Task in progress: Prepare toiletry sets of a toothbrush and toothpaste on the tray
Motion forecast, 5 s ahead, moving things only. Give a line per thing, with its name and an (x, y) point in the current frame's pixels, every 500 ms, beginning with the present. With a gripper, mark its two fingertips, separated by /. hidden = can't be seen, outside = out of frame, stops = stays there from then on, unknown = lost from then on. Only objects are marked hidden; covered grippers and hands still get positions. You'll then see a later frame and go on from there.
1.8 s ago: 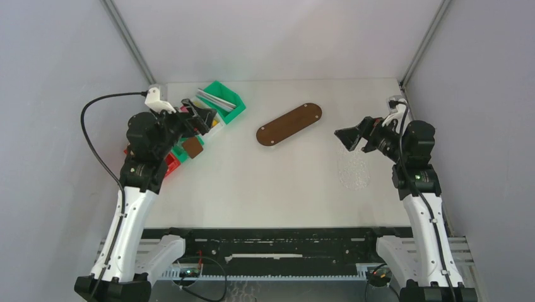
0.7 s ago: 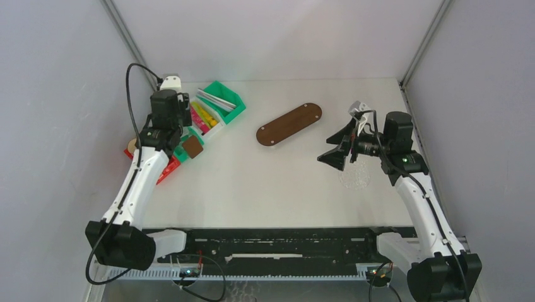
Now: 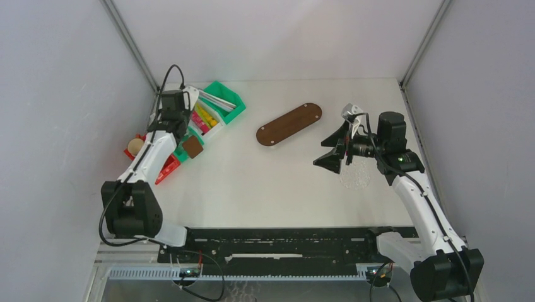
clear plastic box: hidden (166, 115) (167, 113) (209, 117) (252, 120) (294, 132) (317, 138) (319, 140) (318, 145) (317, 148) (317, 149)
robot's left gripper: (166, 119)/(177, 123) (165, 119)/(174, 123) (164, 116)/(164, 116) (166, 111)/(166, 111) (220, 108)/(220, 108) (289, 136)/(289, 136) (310, 133)/(310, 133) (316, 138)/(316, 138) (314, 143)/(314, 143) (317, 145)/(318, 152) (324, 149)/(329, 166)
robot's right gripper: (313, 161)/(320, 144) (312, 162)/(318, 145) (311, 163)/(318, 145) (311, 163)/(318, 146) (319, 157)/(327, 141) (351, 131)/(368, 126) (370, 121)/(392, 125) stops

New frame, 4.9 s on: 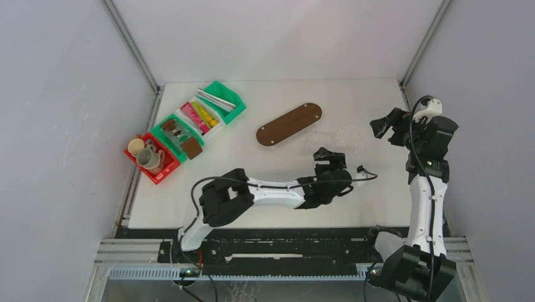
robot's left gripper: (323, 149)/(327, 165) (315, 153)/(327, 172) (288, 151)/(288, 151) (297, 147)/(297, 147) (303, 155)/(304, 155) (308, 156)/(309, 156) (306, 144)/(307, 144) (308, 146)/(310, 146) (299, 147)/(301, 147) (244, 115)/(260, 118) (174, 135)/(193, 125)
robot's right gripper: (373, 122)/(394, 127) (362, 127)/(380, 126) (354, 131)/(371, 128) (353, 132)/(370, 128) (352, 132)/(370, 128) (352, 132)/(369, 128) (352, 132)/(369, 128) (352, 132)/(369, 128) (352, 132)/(369, 128) (347, 133)/(364, 127) (336, 138)/(352, 130)

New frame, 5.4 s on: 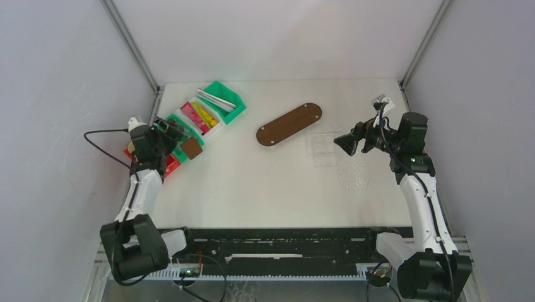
clear holder with brown wooden ends: (181, 137) (181, 137) (181, 137) (182, 136) (182, 135) (181, 133) (180, 129) (187, 127) (214, 124) (250, 124) (279, 127)
robot's left gripper: (171, 142)/(182, 127) (174, 150)/(181, 134) (177, 149)/(184, 134) (178, 142)/(184, 129) (179, 138)/(184, 129) (181, 136)/(182, 133) (183, 131)/(183, 131) (185, 126)/(185, 126) (216, 127)/(216, 127) (250, 136)/(250, 136) (270, 127)/(270, 127)
robot's right gripper: (335, 139)/(350, 130) (335, 139)/(350, 130) (335, 139)/(351, 130) (335, 139)/(351, 130) (335, 139)/(351, 130) (336, 139)/(351, 130) (336, 139)/(351, 130) (336, 139)/(351, 130) (335, 140)/(349, 131) (331, 145)/(343, 133) (326, 148)/(335, 137)

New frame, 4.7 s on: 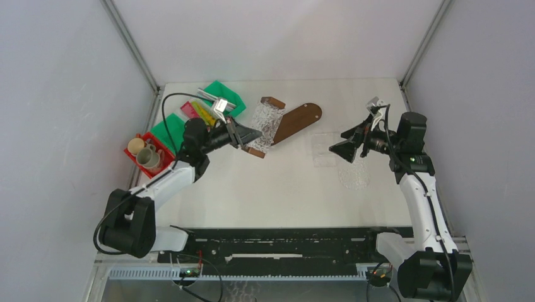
clear holder with brown wooden ends: (265, 127) (291, 128) (315, 128) (322, 134) (326, 136) (329, 132) stops
robot's left gripper: (261, 133)/(261, 133) (283, 128)/(283, 128) (308, 134)/(308, 134) (315, 139)/(315, 139) (319, 136)/(320, 137) (288, 120)/(298, 127) (304, 139)/(318, 150) (323, 138)/(334, 149) (321, 143)/(330, 153) stops
robot's right gripper: (330, 147)/(341, 134) (323, 151)/(330, 141) (321, 147)/(324, 140) (322, 142)/(323, 141) (325, 142)/(325, 142) (328, 137)/(328, 137) stops

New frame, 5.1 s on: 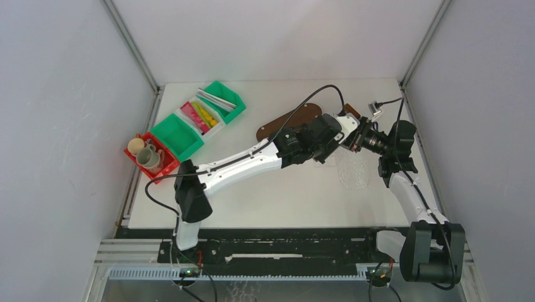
clear holder with brown wooden ends: (333, 133) (330, 135) (329, 136) (327, 136) (327, 136) (325, 135) (323, 135) (321, 136) (319, 137) stops
robot's left gripper: (324, 145)/(328, 149) (322, 146)/(326, 150) (321, 146)/(325, 151) (320, 146)/(326, 153) (305, 133)/(316, 143) (291, 131)/(298, 136) (301, 138)/(306, 141) (308, 140)/(310, 141) (309, 141)/(311, 142) (309, 143)/(310, 145) (307, 149)/(307, 149)
robot's right gripper: (327, 135)/(328, 136) (325, 136)/(326, 138) (324, 138)/(324, 138) (324, 139)/(324, 139) (324, 140)/(324, 140) (323, 140)/(323, 140) (320, 141)/(320, 141) (319, 142)/(319, 142) stops

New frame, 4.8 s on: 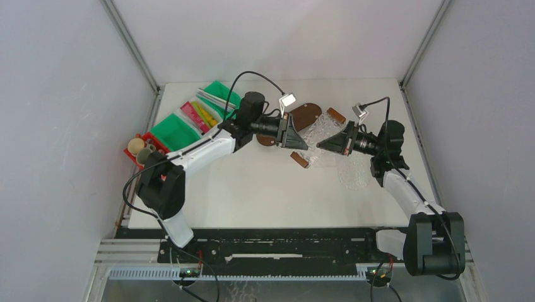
clear holder with brown wooden ends: (318, 138) (310, 135) (290, 116) (270, 102) (266, 101) (264, 105) (263, 109) (258, 109) stops
robot's left gripper: (308, 147)/(309, 148) (306, 148)/(306, 148) (284, 136)/(284, 136) (265, 103)/(265, 103) (262, 108)/(262, 108) (262, 111)/(262, 111) (260, 113)/(261, 112) (251, 112)/(254, 111) (242, 101)/(248, 101) (247, 96)/(259, 98) (249, 109)/(259, 111)

